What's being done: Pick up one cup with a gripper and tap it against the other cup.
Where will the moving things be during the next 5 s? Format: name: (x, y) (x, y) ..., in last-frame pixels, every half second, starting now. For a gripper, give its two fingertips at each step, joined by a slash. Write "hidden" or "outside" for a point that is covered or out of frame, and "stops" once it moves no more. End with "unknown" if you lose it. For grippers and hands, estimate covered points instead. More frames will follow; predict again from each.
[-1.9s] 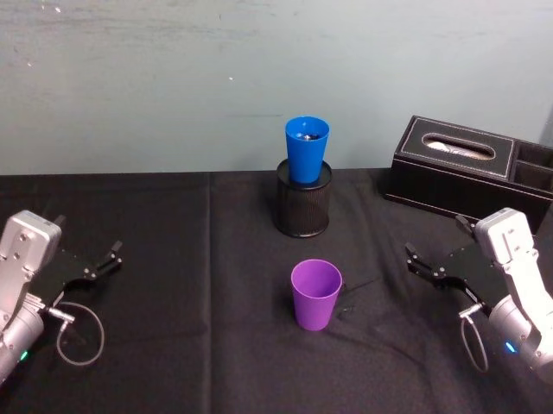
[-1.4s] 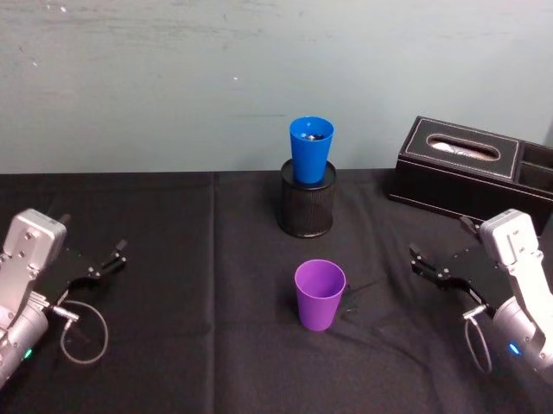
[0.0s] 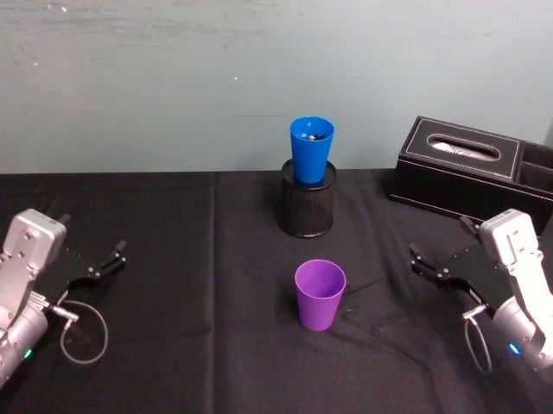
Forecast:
robot's right gripper: (413, 245)/(460, 218) (413, 245)/(461, 218) (401, 251)/(446, 225) (366, 303)/(397, 265) (346, 325)/(371, 281) (324, 328)/(350, 285) (306, 325)/(333, 281) (314, 318)/(341, 274) (310, 313)/(339, 271) (297, 301)/(327, 261) (294, 301)/(324, 262)

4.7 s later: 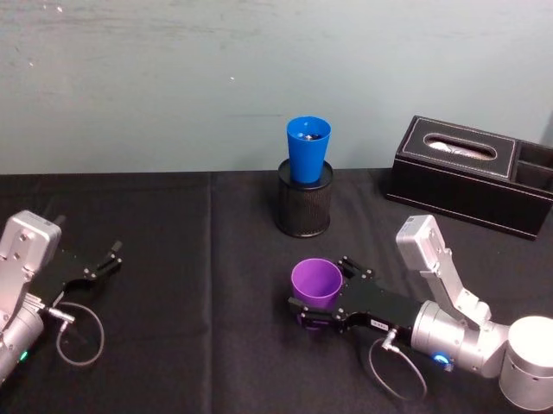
purple plastic cup: (316, 292) (320, 292) (318, 292) (317, 293) (317, 293) (317, 293) (318, 291) (321, 274) (327, 247) (327, 239) (324, 237)
robot's right gripper: (294, 301)/(324, 261) (295, 301)/(325, 262) (296, 298)/(322, 264) (298, 295)/(320, 266) (298, 295)/(320, 266) (298, 295)/(320, 266) (298, 295)/(320, 266) (304, 273)/(328, 245) (306, 243)/(332, 215) (304, 233)/(330, 205) (304, 233)/(330, 205)

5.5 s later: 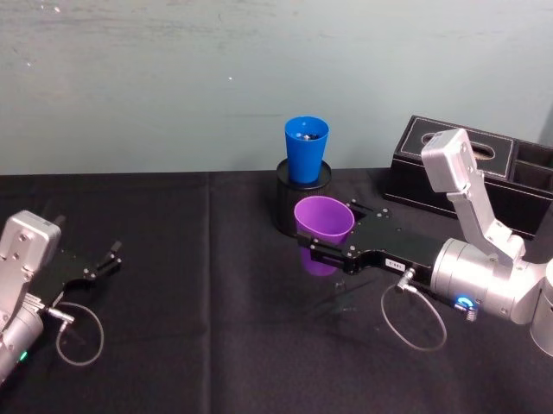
purple plastic cup: (322, 234) (322, 234) (322, 234) (322, 234) (314, 219) (312, 201) (310, 182) (312, 179) (314, 174) (316, 171) (316, 168)
robot's right gripper: (304, 234)/(330, 205) (304, 234)/(330, 206) (304, 234)/(330, 206) (304, 233)/(330, 206) (293, 211)/(319, 187) (288, 186)/(315, 165) (287, 173)/(314, 153) (290, 171)/(317, 153) (293, 167)/(320, 149) (295, 164)/(322, 147) (294, 160)/(321, 143)

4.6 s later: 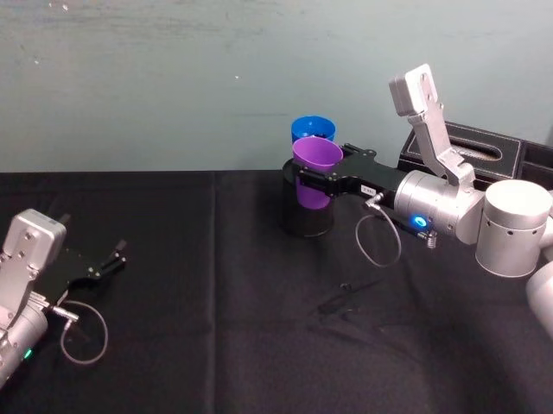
purple plastic cup: (316, 171) (315, 167) (314, 166) (312, 166) (311, 166) (310, 166) (310, 168) (307, 179) (305, 189) (306, 185) (308, 182)
robot's right gripper: (294, 163)/(322, 146) (294, 159)/(321, 142) (293, 158)/(321, 141) (293, 158)/(320, 141) (293, 158)/(320, 141) (293, 158)/(320, 141) (293, 158)/(320, 141) (289, 176)/(316, 158) (286, 185)/(312, 165) (289, 184)/(316, 164) (287, 175)/(314, 156)

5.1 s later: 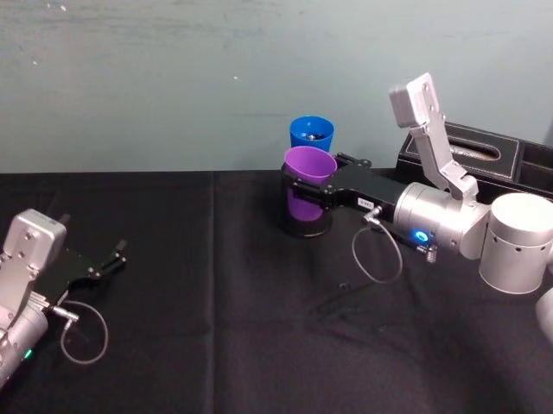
purple plastic cup: (308, 181) (311, 198) (314, 216) (311, 228) (310, 230) stops
robot's right gripper: (286, 176)/(313, 157) (290, 196)/(316, 175) (291, 216)/(315, 192) (288, 228)/(312, 203) stops

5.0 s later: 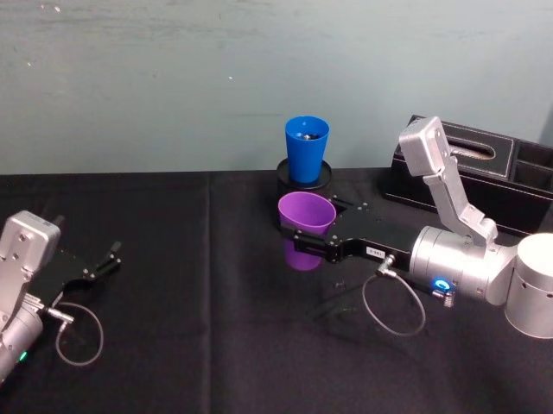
purple plastic cup: (306, 229) (306, 229) (308, 229) (310, 229) (313, 234) (317, 241) (331, 285) (324, 307) (319, 311) stops
robot's right gripper: (288, 226)/(313, 201) (288, 226)/(313, 201) (288, 226)/(313, 201) (288, 226)/(313, 201) (288, 226)/(313, 201) (300, 245)/(322, 218) (310, 294)/(329, 263) (302, 314)/(320, 281) (300, 316)/(318, 284) stops

